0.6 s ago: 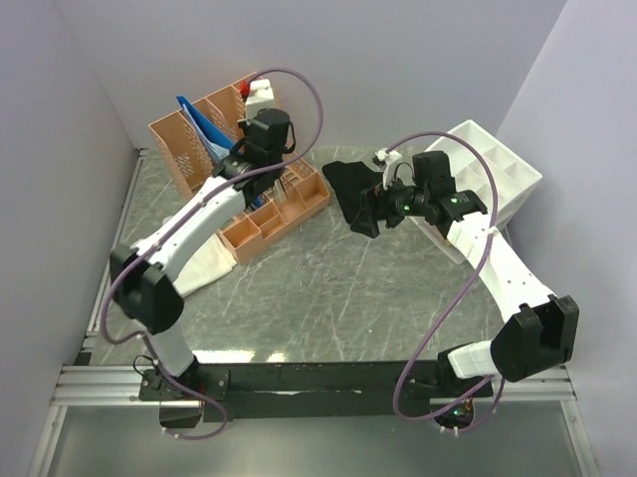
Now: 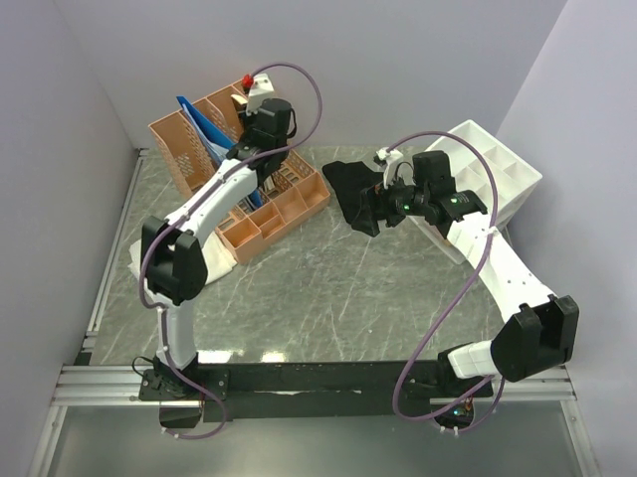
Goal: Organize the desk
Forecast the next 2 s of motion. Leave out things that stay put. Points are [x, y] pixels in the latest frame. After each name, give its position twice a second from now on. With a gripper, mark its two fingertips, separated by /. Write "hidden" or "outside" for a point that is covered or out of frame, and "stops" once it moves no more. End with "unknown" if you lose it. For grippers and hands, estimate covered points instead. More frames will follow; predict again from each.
dark paperback book: [256, 142] [267, 156] [270, 160] stops
robot's left gripper: [251, 125]/[254, 125] [246, 134]/[264, 130] [246, 110]/[281, 100] [189, 121]/[227, 110] [170, 154]/[210, 141]
robot's right gripper: [353, 225]/[374, 209] [354, 224]/[375, 209] [365, 211]/[391, 192] [411, 149]/[451, 137] [464, 120]/[512, 123]

